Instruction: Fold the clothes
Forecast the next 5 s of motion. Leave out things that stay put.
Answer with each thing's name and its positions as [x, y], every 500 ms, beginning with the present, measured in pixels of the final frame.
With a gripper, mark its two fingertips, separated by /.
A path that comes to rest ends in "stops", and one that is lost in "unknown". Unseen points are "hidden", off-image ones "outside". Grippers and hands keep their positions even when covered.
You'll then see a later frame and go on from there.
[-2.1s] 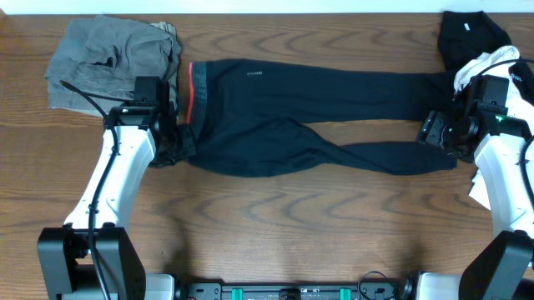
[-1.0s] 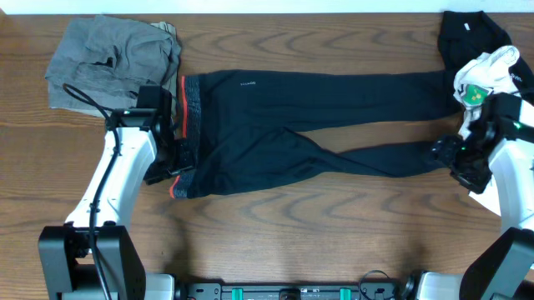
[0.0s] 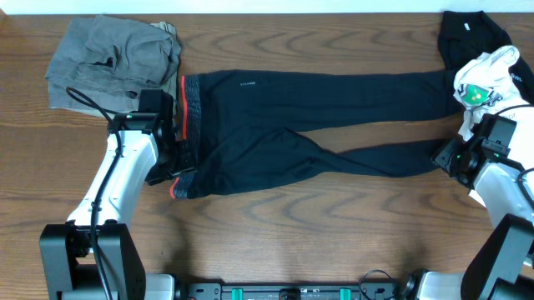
robot's left gripper: [168, 176]/[192, 170] [168, 174]/[192, 167] [168, 174]/[192, 167] [168, 172]/[192, 166] [168, 170]/[192, 164] [174, 178]/[196, 171] [198, 196]/[213, 191] [197, 210]/[215, 199] [193, 208]/[215, 191] [205, 194]/[206, 193] [169, 194]/[170, 194]
robot's right gripper: [440, 153]/[458, 167] [445, 159]/[447, 160] [460, 156]/[460, 156] [487, 155]/[487, 155] [485, 135]/[504, 153] [466, 140]/[495, 167] [453, 144]/[474, 166] [448, 140]/[473, 164] [444, 137]/[470, 160] [446, 140]/[466, 158] [439, 160]/[455, 176]

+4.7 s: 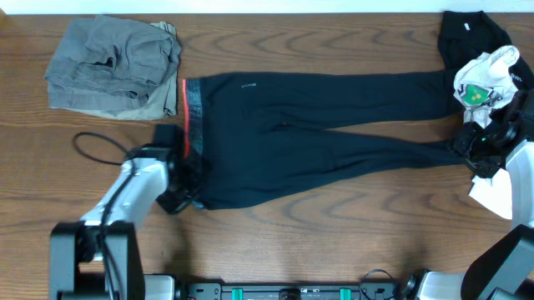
dark leggings with red waistband: [295, 132] [286, 134] [285, 135] [285, 135] [288, 135] [290, 133] [287, 132] [287, 132] [287, 132] [287, 132] [286, 140]
robot's left gripper: [190, 200]/[191, 199] [168, 194]/[168, 193] [167, 194]/[168, 193] [165, 194]/[165, 193] [165, 194]/[165, 193] [164, 194]/[165, 193] [164, 193]/[165, 193] [164, 193]/[165, 192] [164, 193]/[165, 192] [160, 191]/[161, 190] [151, 187]/[152, 186]
robot's right gripper: [447, 143]/[465, 159] [431, 176]/[446, 191] [440, 174]/[451, 186] [443, 173]/[449, 179] [450, 164]/[450, 164] [453, 119]/[465, 132] [442, 136]/[456, 150] [441, 150]/[453, 161] [435, 157]/[446, 168] [441, 166]/[441, 166] [472, 178]/[472, 178]

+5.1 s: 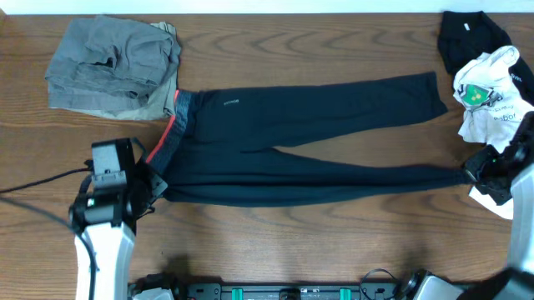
dark leggings with red waistband: [286, 142] [295, 139] [299, 138] [299, 140] [299, 140] [299, 140] [299, 140] [296, 137] [287, 131] [280, 126] [280, 125]
robot's left gripper: [149, 186]/[150, 186] [145, 200]/[146, 200] [139, 158]/[139, 157] [144, 143]/[144, 142] [144, 143]/[144, 142] [144, 143]/[144, 143] [144, 143]/[144, 143] [144, 143]/[145, 142] [138, 130]/[139, 129] [139, 121]/[140, 121] [141, 118]/[142, 117]
robot's right gripper: [476, 178]/[476, 178] [493, 181]/[493, 181] [495, 122]/[495, 122] [434, 127]/[445, 136] [432, 144]/[448, 158] [437, 146]/[450, 155] [429, 156]/[434, 159] [427, 155]/[427, 155] [455, 99]/[455, 99] [452, 70]/[452, 70] [438, 73]/[438, 73]

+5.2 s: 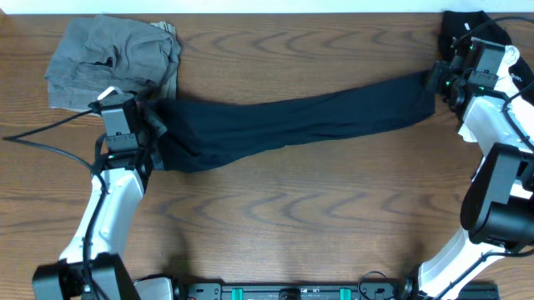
dark leggings with red waistband: [279, 124] [280, 124] [279, 124] [279, 123] [285, 124] [300, 124] [302, 124] [293, 126] [289, 128] stops
robot's left gripper: [137, 122]/[150, 113] [134, 135]/[165, 112] [141, 148]/[176, 132] [141, 151]/[178, 138] [142, 153]/[178, 140] [144, 156]/[180, 143] [144, 156]/[180, 143] [144, 156]/[180, 143] [144, 156]/[180, 143] [147, 157]/[183, 144] [174, 152]/[207, 147]
robot's right gripper: [432, 70]/[438, 71] [420, 74]/[450, 84] [423, 95]/[439, 98] [418, 104]/[432, 107] [429, 108]/[429, 108] [472, 84]/[472, 84] [412, 82]/[412, 82] [353, 96]/[353, 96] [321, 120]/[323, 120] [301, 122]/[326, 112] [315, 112]/[343, 100]

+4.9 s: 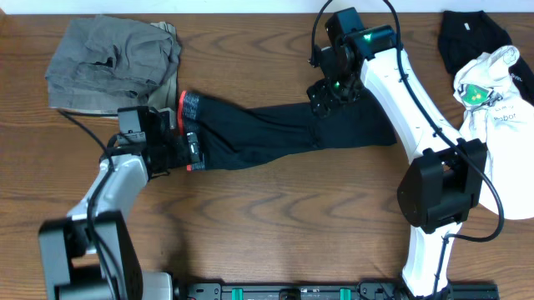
dark leggings with red waistband: [288, 128] [288, 128] [289, 128] [289, 127] [283, 128] [273, 133] [268, 135] [262, 145] [256, 147] stops
robot's left gripper: [171, 153]/[204, 147] [193, 143]/[218, 140] [200, 143]/[219, 142] [204, 143]/[204, 143] [190, 140]/[191, 140] [182, 143]/[183, 143] [181, 142]/[182, 142] [178, 161]/[203, 156] [157, 173]/[180, 159] [148, 180]/[169, 164] [164, 171]/[184, 157]
robot's right gripper: [314, 111]/[342, 99] [325, 107]/[353, 99] [334, 106]/[361, 100] [338, 104]/[357, 99] [344, 102]/[344, 102] [344, 123]/[344, 123] [341, 128]/[341, 128] stops

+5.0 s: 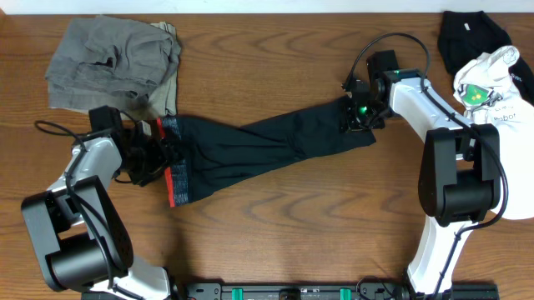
dark leggings with red waistband: [255, 148] [256, 146] [243, 145] [242, 144] [275, 136] [298, 135] [299, 135] [288, 137] [258, 141] [228, 148] [237, 146]
robot's left gripper: [164, 171]/[184, 157] [181, 158]/[182, 158] [154, 145]/[155, 144] [164, 130]/[164, 130] [242, 105]/[243, 105] [289, 109]/[289, 109] [292, 113]/[292, 113] [230, 104]/[231, 104] [175, 117]/[176, 117] [153, 117]/[154, 117] [183, 108]/[184, 108]
robot's right gripper: [341, 130]/[341, 130] [341, 130]/[341, 130] [340, 131]/[340, 131] [339, 133]/[339, 133] [339, 134]/[339, 134] [339, 134]/[339, 134] [339, 133]/[339, 133] [340, 126]/[340, 126] [341, 121]/[341, 121] [341, 121]/[341, 121] [319, 123]/[319, 123]

